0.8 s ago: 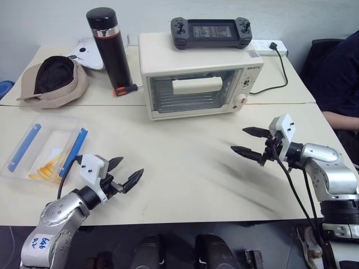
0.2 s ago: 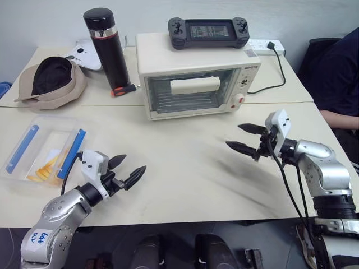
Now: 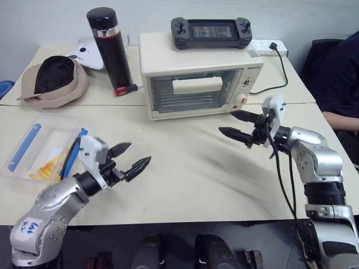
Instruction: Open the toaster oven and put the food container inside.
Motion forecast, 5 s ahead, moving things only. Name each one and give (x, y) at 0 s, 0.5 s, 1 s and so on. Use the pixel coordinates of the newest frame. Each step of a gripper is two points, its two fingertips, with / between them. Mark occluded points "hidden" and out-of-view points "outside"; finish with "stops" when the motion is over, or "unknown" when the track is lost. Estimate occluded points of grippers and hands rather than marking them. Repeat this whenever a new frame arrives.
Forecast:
clear plastic food container with blue clips: (44, 150) (44, 150) (44, 150) (44, 150) (44, 150) (44, 150) (44, 150) (45, 150) (48, 150) (50, 150) (116, 131)
glass toaster oven door with white handle: (194, 92) (194, 92) (195, 101) (196, 117) (196, 133) stops
left gripper: (132, 143)/(151, 156) (128, 103)/(150, 124) (131, 76)/(144, 86) (149, 108)/(156, 114) (167, 140)/(169, 142) (122, 158)/(129, 162) (49, 185)/(55, 188) (14, 189)/(18, 190) (20, 177)/(23, 179) (25, 165)/(28, 169) (87, 132)/(90, 135)
right gripper: (230, 113)/(218, 128) (212, 87)/(200, 101) (213, 104)/(201, 120) (236, 119)/(226, 139) (259, 134)/(250, 157) (227, 114)/(227, 141) (196, 111)/(205, 138) (196, 112)/(206, 139) (206, 115)/(213, 142) (216, 118)/(221, 145) (236, 127)/(233, 150)

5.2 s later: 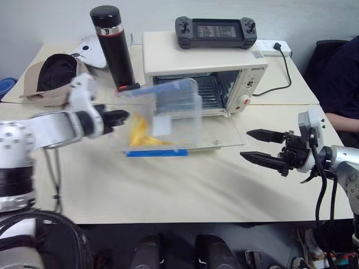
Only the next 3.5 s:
clear plastic food container with blue clips: (159, 119) (194, 123) (198, 123) (203, 122) (194, 98) (192, 90) stops
glass toaster oven door with white handle: (200, 135) (201, 136) (200, 136) (202, 137) (200, 136) (199, 136) (197, 136) (196, 100)
left gripper: (127, 113)/(130, 115) (163, 108)/(166, 111) (157, 95)/(159, 98) (170, 151)/(173, 154) (183, 118)/(185, 121) (173, 117)/(175, 119) (142, 128)/(149, 153) (115, 113)/(124, 140)
right gripper: (246, 133)/(240, 154) (260, 132)/(248, 153) (255, 133)/(245, 152) (222, 153)/(221, 156) (210, 116)/(210, 118) (210, 113)/(209, 115) (226, 149)/(225, 151) (267, 111)/(257, 124)

